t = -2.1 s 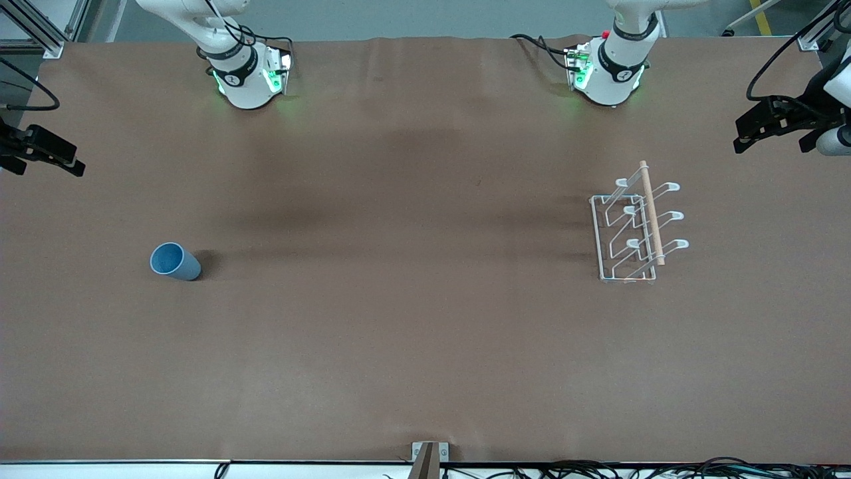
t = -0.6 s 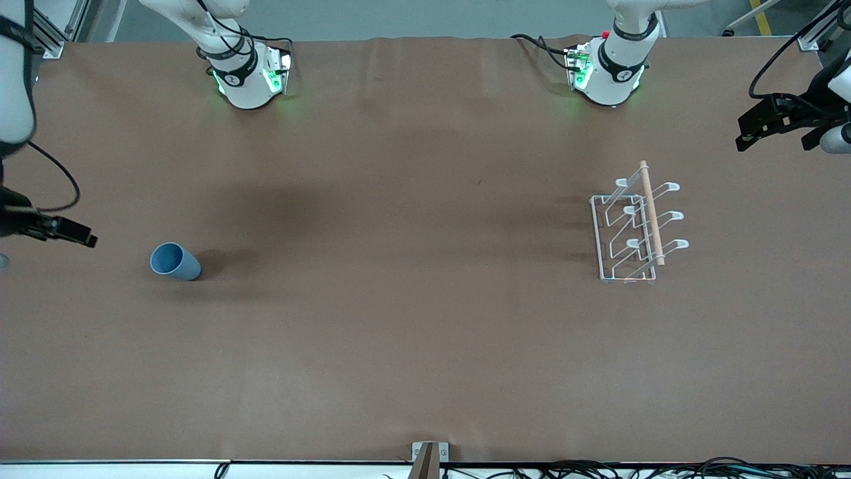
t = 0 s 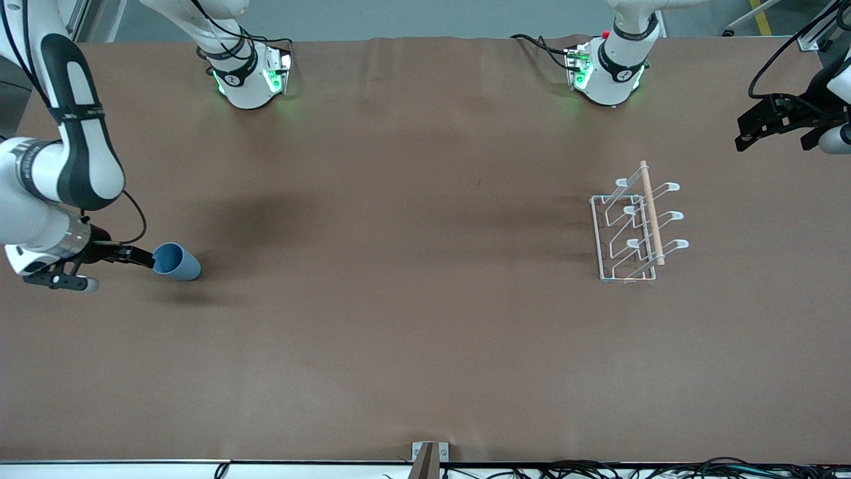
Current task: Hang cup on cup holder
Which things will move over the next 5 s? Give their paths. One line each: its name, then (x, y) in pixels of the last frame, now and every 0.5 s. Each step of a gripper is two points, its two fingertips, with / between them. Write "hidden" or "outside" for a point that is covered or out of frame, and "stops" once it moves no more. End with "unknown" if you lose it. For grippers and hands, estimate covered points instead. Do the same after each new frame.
blue plastic cup: (175, 262) (175, 262) (175, 262) (205, 256) (235, 250) (291, 226) (347, 201) (365, 186) (370, 184) stops
robot's left gripper: (740, 146)/(801, 145) (740, 147)/(800, 145) (739, 147)/(800, 146) (738, 149)/(799, 148) (729, 157)/(786, 158) (707, 162)/(761, 166) (618, 149)/(672, 166) (520, 124)/(569, 152) (440, 133)/(482, 166) (404, 133)/(443, 168) (378, 152)/(410, 189)
robot's right gripper: (112, 258)/(148, 263) (136, 256)/(169, 261) (154, 260)/(164, 261) (162, 257)/(163, 257) (216, 252)/(218, 251) (285, 231)/(286, 231) (335, 204)/(336, 203) (359, 191)/(359, 191) (363, 185)/(362, 184) stops

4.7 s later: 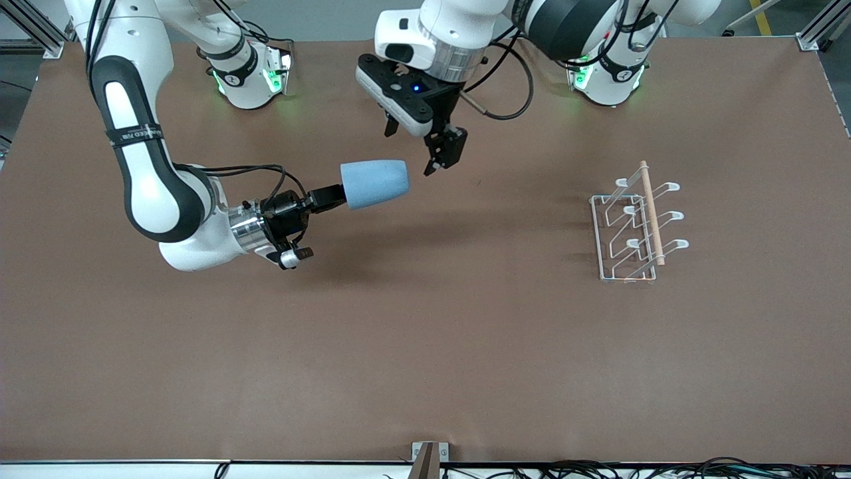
blue plastic cup: (374, 184) (374, 184) (374, 184) (378, 186) (434, 203) (539, 220) (628, 228) (656, 227) (650, 230) (640, 238) (630, 245)
robot's left gripper: (390, 137)/(426, 173) (376, 161)/(404, 199) (370, 166)/(392, 204) (372, 174)/(387, 206) (428, 192)/(446, 223) (545, 202)/(568, 231) (638, 215)/(658, 247) (664, 206)/(678, 238) (661, 212)/(671, 244) (651, 217)/(659, 249) (643, 225)/(650, 256)
robot's right gripper: (369, 183)/(369, 183) (369, 183)/(369, 183) (369, 184)/(369, 184) (369, 186)/(368, 185) (367, 188)/(364, 186) (308, 219)/(315, 217) (209, 230)/(227, 226) (136, 252)/(166, 247) (47, 249)/(92, 245) (26, 207)/(78, 205) (49, 182)/(102, 181)

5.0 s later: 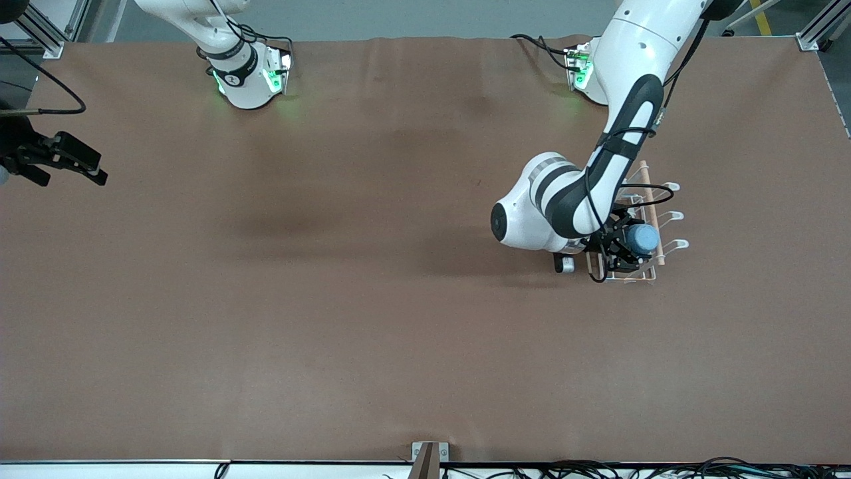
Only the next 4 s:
robot's left gripper: (643, 225)/(650, 256) (634, 223)/(645, 261) (606, 214)/(636, 244) (582, 215)/(626, 229) (614, 228)/(668, 230) (688, 206)/(746, 202) (716, 165)/(775, 164) (712, 144)/(770, 145) unknown
robot's right gripper: (49, 182)/(102, 181) (37, 179)/(90, 180) (20, 174)/(75, 175) (26, 182)/(81, 183) (38, 181)/(91, 182) stops

